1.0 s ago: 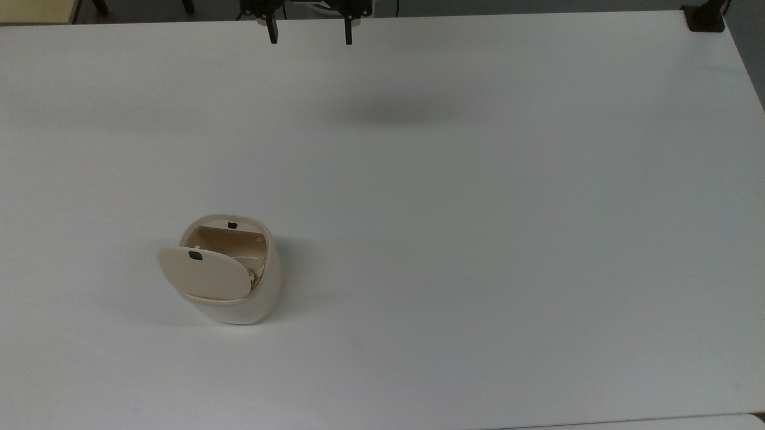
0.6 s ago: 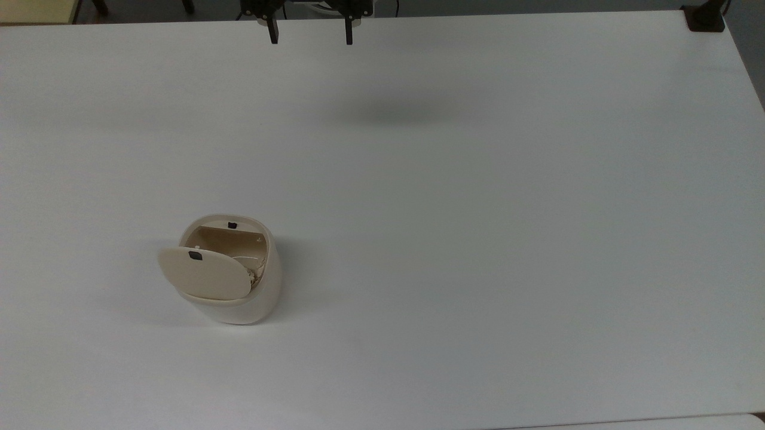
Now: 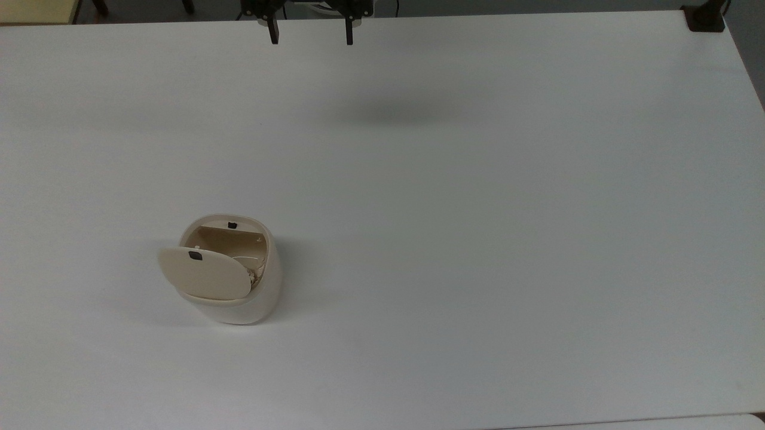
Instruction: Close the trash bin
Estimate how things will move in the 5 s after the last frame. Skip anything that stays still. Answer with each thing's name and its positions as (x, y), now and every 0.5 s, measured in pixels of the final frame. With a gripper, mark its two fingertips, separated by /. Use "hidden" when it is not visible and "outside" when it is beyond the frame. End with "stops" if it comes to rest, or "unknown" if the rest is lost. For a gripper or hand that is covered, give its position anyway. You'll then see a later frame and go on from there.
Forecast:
gripper: (280, 42)/(348, 42) (280, 43)/(346, 49) (252, 94)/(297, 114) (200, 183)/(202, 186) (185, 258)/(185, 258) (191, 267)/(191, 267) (190, 272)/(190, 272) (191, 272)/(191, 273) (190, 258)/(190, 258) (200, 245)/(200, 245) (220, 242)/(221, 243)

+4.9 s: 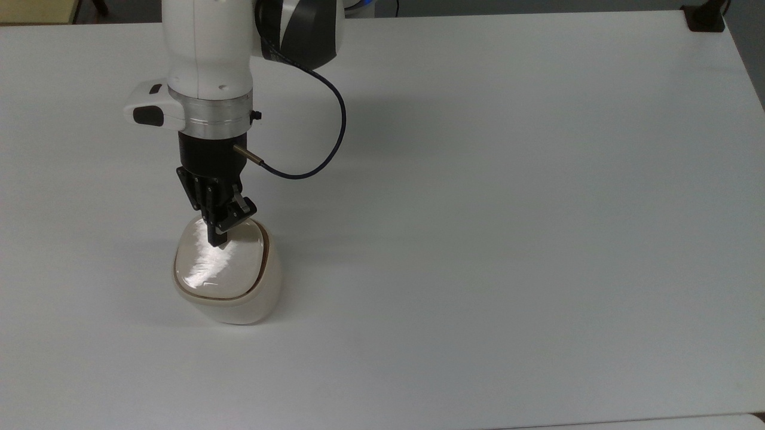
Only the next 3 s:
gripper: (219, 243)/(219, 243) (232, 237)/(232, 238) (234, 237)/(235, 238) (229, 174)/(230, 174) (267, 32)/(299, 48) (275, 15)/(341, 27) (269, 35)/(335, 43)

